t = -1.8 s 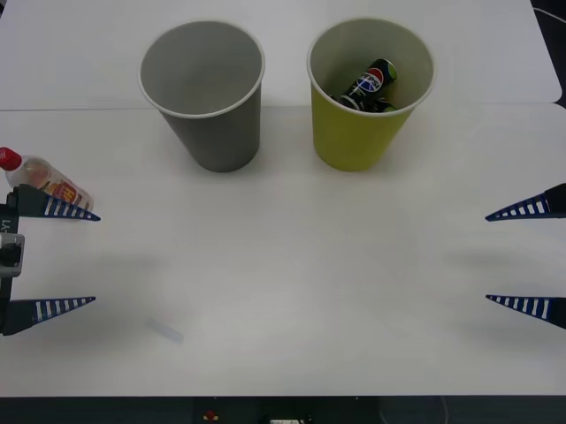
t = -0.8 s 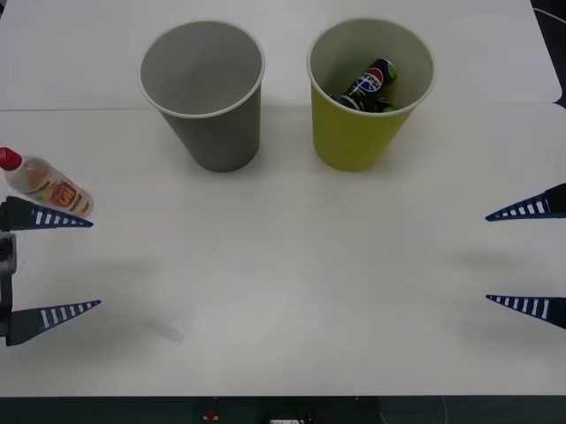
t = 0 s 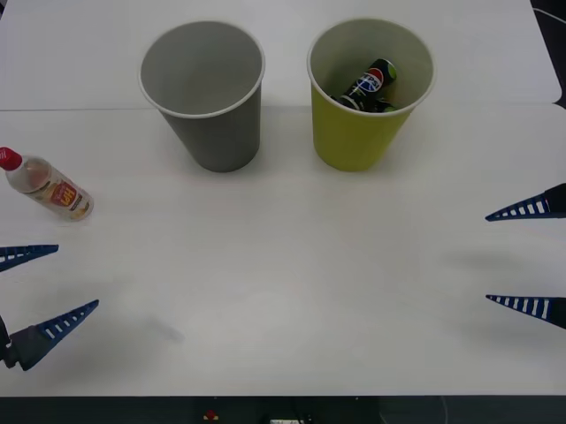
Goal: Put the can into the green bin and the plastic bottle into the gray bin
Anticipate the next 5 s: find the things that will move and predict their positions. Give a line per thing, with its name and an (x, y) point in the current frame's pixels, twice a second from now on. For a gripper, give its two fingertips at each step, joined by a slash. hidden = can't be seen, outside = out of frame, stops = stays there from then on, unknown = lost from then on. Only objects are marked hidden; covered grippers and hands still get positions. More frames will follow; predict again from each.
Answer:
robot's left gripper: (97, 303)/(62, 249) (65, 289)/(17, 264) (42, 278)/outside (24, 266)/outside (19, 261)/outside (31, 249)/outside (50, 230)/(0, 223) (68, 213)/(20, 207) (81, 193)/(33, 189) (87, 184)/(40, 180) (72, 183)/(56, 182)

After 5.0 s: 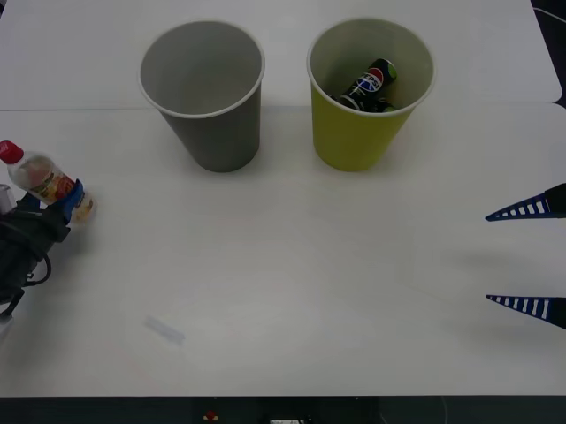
clear plastic bottle with red cap: (50, 183) (58, 179) (49, 173) (38, 165) (26, 155) (15, 145) (27, 109) (74, 47) (127, 5) (156, 45) (184, 85)
robot's left gripper: (72, 183)/(56, 182) (77, 181)/(66, 180) (69, 179)/(58, 178) (70, 172)/(58, 173) (51, 165)/(41, 166) (31, 149)/(23, 152) (48, 123)/(37, 123) (93, 67)/(81, 65) (139, 21)/(127, 18) (191, 23)/(178, 18) (215, 33)/(187, 21)

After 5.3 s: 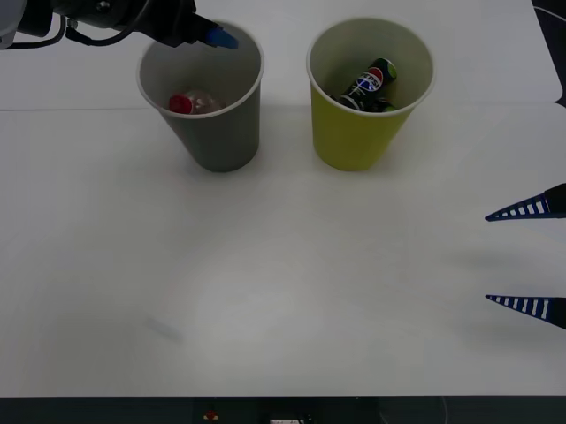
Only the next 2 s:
clear plastic bottle with red cap: (203, 112) (202, 98) stops
robot's left gripper: (228, 40)/(178, 17) (190, 52)/(145, 23) (139, 97)/(103, 59) (94, 177)/(69, 124) (67, 257)/(58, 190)

